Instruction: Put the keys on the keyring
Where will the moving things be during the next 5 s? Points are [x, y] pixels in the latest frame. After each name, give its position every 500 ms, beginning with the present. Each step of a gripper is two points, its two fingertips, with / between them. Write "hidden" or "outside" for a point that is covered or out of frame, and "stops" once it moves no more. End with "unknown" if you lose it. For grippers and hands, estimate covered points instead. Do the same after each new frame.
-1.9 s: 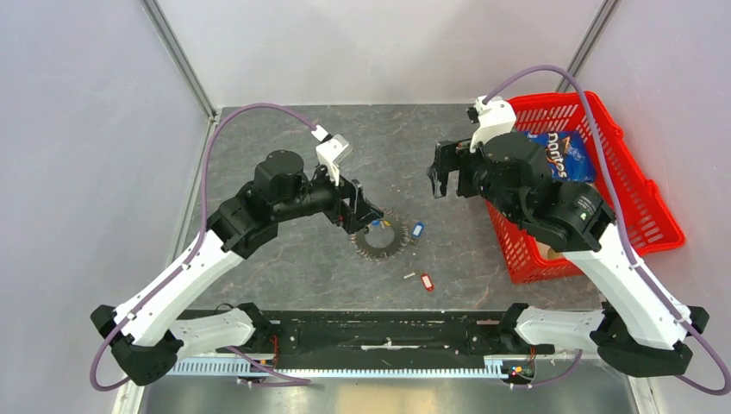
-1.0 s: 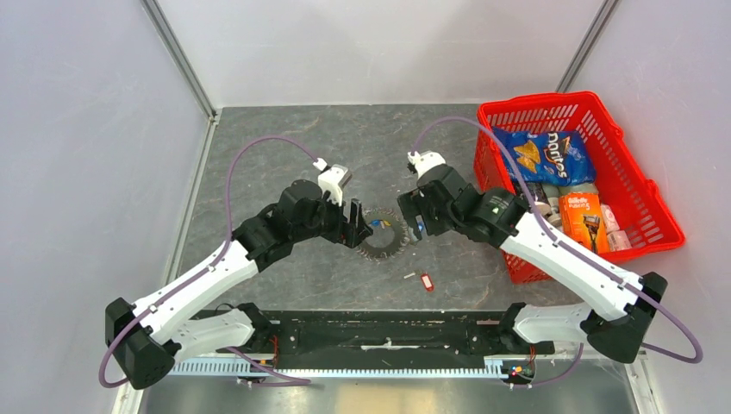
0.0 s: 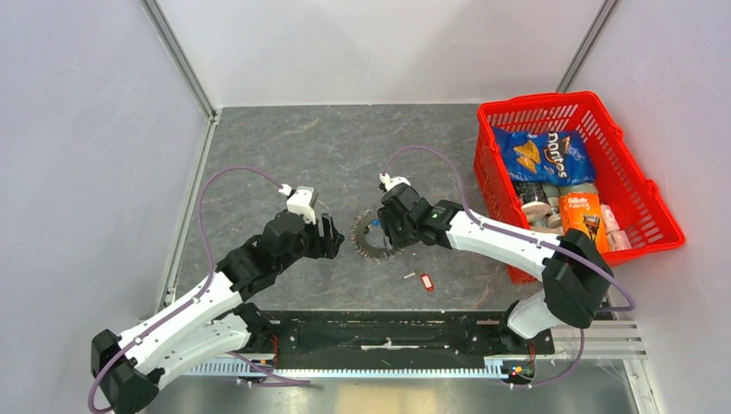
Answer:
large metal keyring disc with keys: [379, 236] [379, 236] [379, 236] [379, 236] [379, 236] [379, 236] [379, 236] [381, 235] [378, 231] [375, 246] [381, 265]
robot's left gripper: [319, 232]/[341, 236] [322, 231]/[344, 235] [323, 231]/[344, 234] [323, 231]/[344, 235] [322, 232]/[344, 235] [322, 232]/[344, 235] [322, 232]/[344, 236] [322, 233]/[344, 236] [322, 232]/[344, 235] [326, 231]/[346, 236] [338, 232]/[350, 244]
robot's right gripper: [386, 242]/[400, 237] [385, 244]/[394, 241] [395, 249]/[402, 245] [394, 255]/[401, 251] [394, 257]/[402, 253] [394, 256]/[400, 252] [394, 256]/[399, 252] [397, 253]/[399, 252] [399, 247]/[399, 247] [390, 242]/[390, 242] [386, 248]/[386, 248]

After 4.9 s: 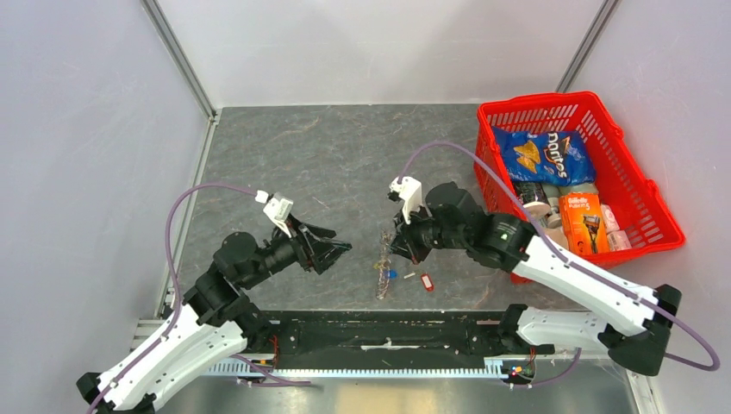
large metal keyring disc with keys: [384, 264] [364, 267] [352, 266] [349, 264] [354, 262] [364, 249] [374, 229] [383, 209] [390, 219] [386, 219] [378, 236]
robot's left gripper: [336, 232]/[350, 243] [347, 232]/[348, 251] [352, 241]/[350, 248] [355, 240]/[354, 247] [358, 241]/[357, 247] [358, 242]/[357, 248] [354, 246]/[353, 252] stops
robot's right gripper: [387, 249]/[387, 249] [376, 249]/[376, 249] [367, 244]/[367, 244] [363, 245]/[363, 245] [364, 248]/[364, 248] [371, 220]/[371, 220] [392, 223]/[392, 223] [398, 179]/[398, 179] [400, 185]/[400, 185] [386, 200]/[386, 200] [381, 216]/[381, 216]

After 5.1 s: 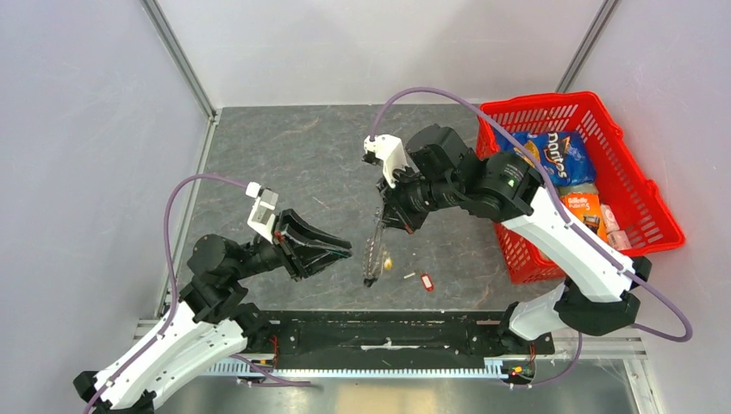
large metal keyring disc with keys: [376, 244] [378, 253] [376, 262] [360, 267] [351, 257] [355, 248] [351, 257] stops
robot's right gripper: [381, 223]/[381, 223] [377, 235]/[377, 235] [376, 245]/[376, 245] [366, 238]/[366, 238] [357, 232]/[357, 232] [354, 230]/[354, 230] [354, 234]/[354, 234] stops

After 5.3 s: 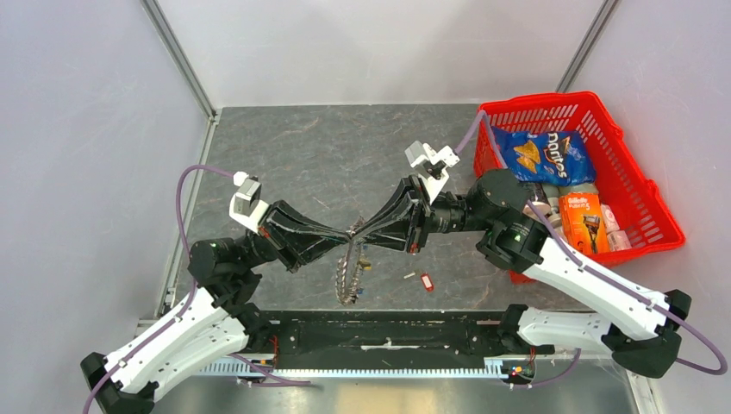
key with red tag: [423, 280] [423, 280] [423, 280] [423, 280] [423, 280] [423, 280] [423, 280] [416, 272] [412, 273] [412, 271] [409, 255]
robot's left gripper: [349, 235]/[349, 235] [357, 237]/[357, 237] [350, 233]/[350, 233] [342, 238]/[342, 238] [342, 238]/[342, 238] [344, 237]/[344, 237] [345, 237]/[345, 237] [345, 237]/[345, 237] [348, 242]/[348, 242] [349, 251]/[349, 251] [346, 252]/[346, 252]
robot's right gripper: [353, 235]/[352, 233] [385, 237]/[388, 219] [401, 255]/[413, 245] [418, 274]/[431, 270] [421, 274]/[433, 273] [425, 273]/[431, 273] [423, 270]/[423, 270] [425, 270]/[425, 270] [404, 258]/[404, 258] [410, 268]/[410, 268] [406, 248]/[406, 248]

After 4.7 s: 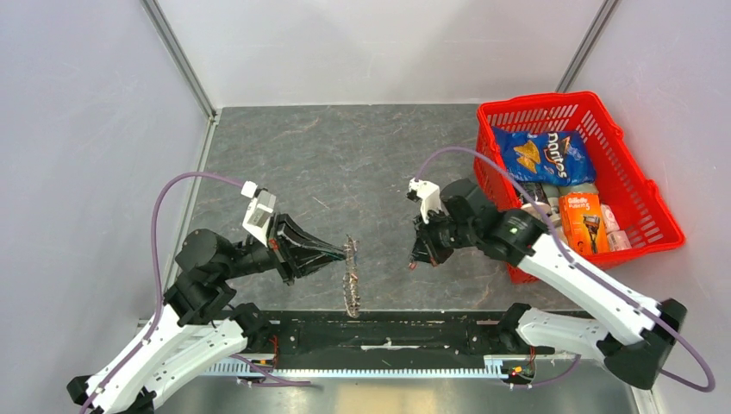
robot's right gripper: [410, 257]/[410, 257] [406, 250]/[406, 250] [407, 265]/[418, 263] [415, 264]/[427, 262] [411, 278]/[422, 274] [410, 272]/[420, 267] [408, 268]/[416, 265] [409, 267]/[415, 265] [410, 265]/[410, 265] [409, 259]/[409, 259] [399, 268]/[399, 268]

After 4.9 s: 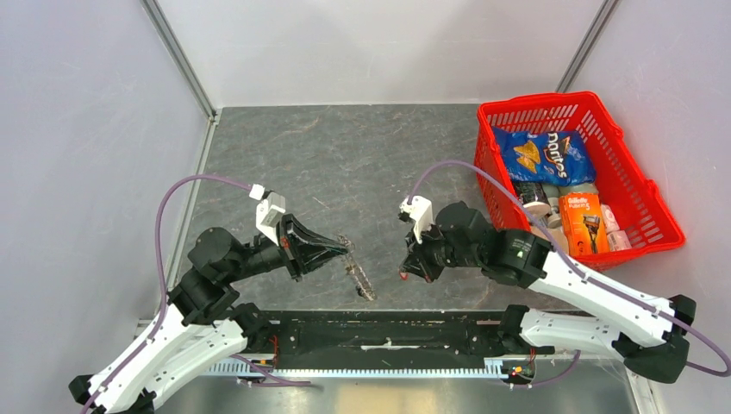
large metal keyring disc with keys: [356, 269] [355, 269] [357, 273] [362, 280] [359, 282] [357, 286] [355, 284] [355, 287] stops
key with red tag: [403, 274] [396, 277] [376, 267] [370, 273] [365, 273] [365, 270] [364, 270] [358, 272] [360, 274] [356, 276] [355, 279]
robot's left gripper: [348, 247]/[348, 247] [346, 246]/[346, 246] [348, 249]/[348, 249] [351, 258]/[351, 258] [351, 263]/[351, 263] [351, 265]/[351, 265] [350, 266]/[350, 266] [349, 268]/[349, 268] stops
robot's right gripper: [400, 267]/[400, 267] [396, 270]/[396, 270] [376, 259]/[376, 259] [368, 266]/[368, 266] [361, 265]/[361, 265] [358, 262]/[358, 262] [357, 262]/[357, 262] [357, 264]/[357, 264] [358, 266]/[358, 266] stops

